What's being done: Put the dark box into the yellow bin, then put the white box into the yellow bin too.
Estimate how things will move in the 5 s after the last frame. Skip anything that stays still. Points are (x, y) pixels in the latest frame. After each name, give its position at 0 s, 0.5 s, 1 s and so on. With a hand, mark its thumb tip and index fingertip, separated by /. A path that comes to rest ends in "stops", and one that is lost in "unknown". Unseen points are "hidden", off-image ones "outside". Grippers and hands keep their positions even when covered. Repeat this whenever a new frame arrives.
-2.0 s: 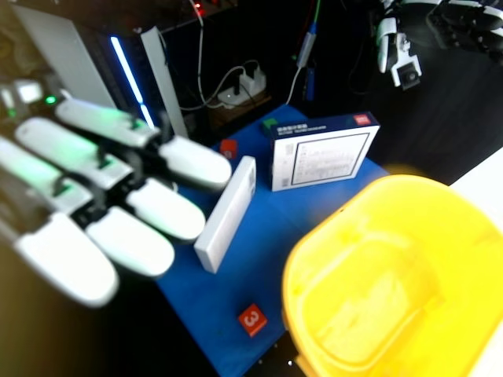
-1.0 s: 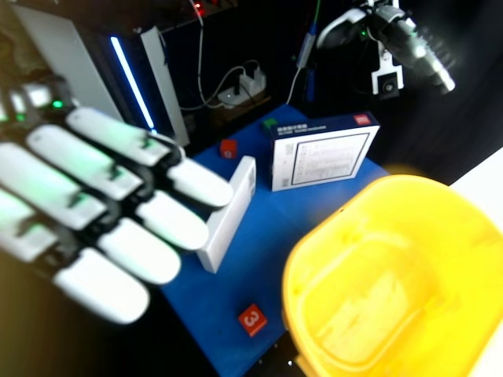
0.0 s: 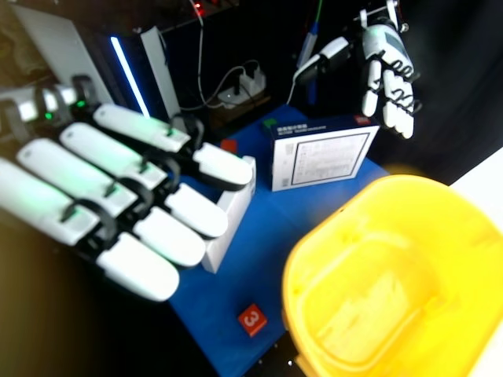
dark blue calculator box: (322, 152) (321, 151) (317, 147) (311, 133) (330, 113) (365, 87) (394, 76) (397, 123) (400, 170) (402, 216) (398, 257)
left robot hand: (193, 163)/(251, 175) (193, 164)/(251, 176) (193, 165)/(251, 177) (193, 168)/(249, 181) (198, 170)/(259, 180) (208, 171)/(277, 174) (217, 172)/(293, 168) (224, 168)/(302, 158) (231, 164)/(311, 149) (235, 162)/(316, 142) (233, 164)/(305, 145)
right robot hand: (295, 80)/(367, 115) (299, 103)/(358, 148) (317, 114)/(332, 157) (324, 99)/(323, 139) (347, 80)/(348, 113) (381, 60)/(394, 82) (408, 49)/(436, 60) (404, 79)/(459, 75) (399, 109)/(483, 90) (395, 131)/(501, 101) (392, 122)/(499, 97)

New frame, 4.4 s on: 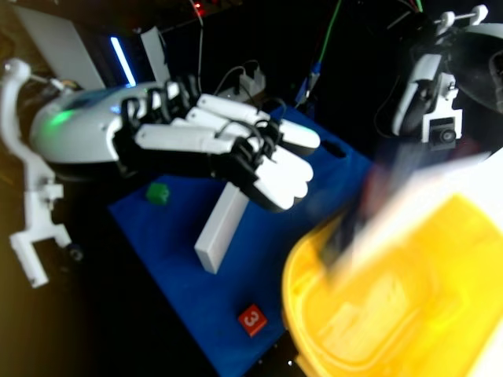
dark blue calculator box: (402, 207) (399, 249) (396, 290) (393, 323) stops
white box: (226, 214) (226, 214) (226, 214) (226, 214) (226, 214) (223, 221) (227, 221) (243, 201) (260, 173) (273, 151) (293, 154)
left robot hand: (236, 161)/(318, 141) (234, 164)/(307, 144) (231, 167)/(296, 147) (229, 173)/(287, 156) (225, 192)/(286, 192) (219, 204)/(263, 202) (218, 203)/(257, 200) (222, 192)/(271, 179) (225, 176)/(287, 150) (227, 154)/(300, 123) (246, 156)/(317, 124)
right robot hand: (396, 133)/(501, 102) (393, 124)/(499, 98) (389, 115)/(497, 94) (385, 108)/(493, 91) (375, 110)/(485, 95) (373, 107)/(482, 95) (381, 103)/(486, 90) (401, 95)/(495, 80) (416, 93)/(501, 72) (419, 103)/(501, 72) (396, 89)/(487, 66)

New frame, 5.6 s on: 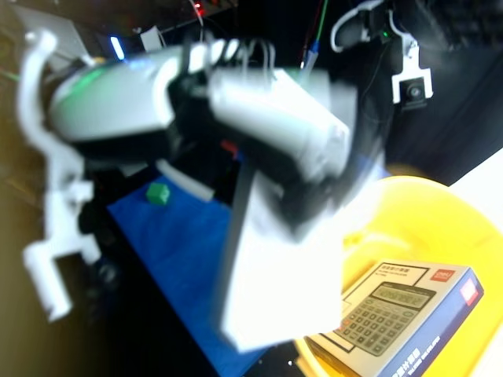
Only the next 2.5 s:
dark blue calculator box: (393, 323) (393, 323) (393, 323) (395, 323) (404, 326) (404, 326)
white box: (296, 237) (323, 231) (350, 236) (367, 274) (373, 272) (373, 272)
left robot hand: (220, 200)/(342, 157) (266, 211)/(364, 181) (307, 223)/(395, 205) (323, 235)/(458, 224) (325, 231)/(485, 216) (322, 228)/(499, 187)
right robot hand: (335, 50)/(464, 31) (333, 39)/(468, 20) (328, 31)/(473, 11) (316, 37)/(480, 9) (316, 42)/(484, 10) (315, 54)/(489, 12)

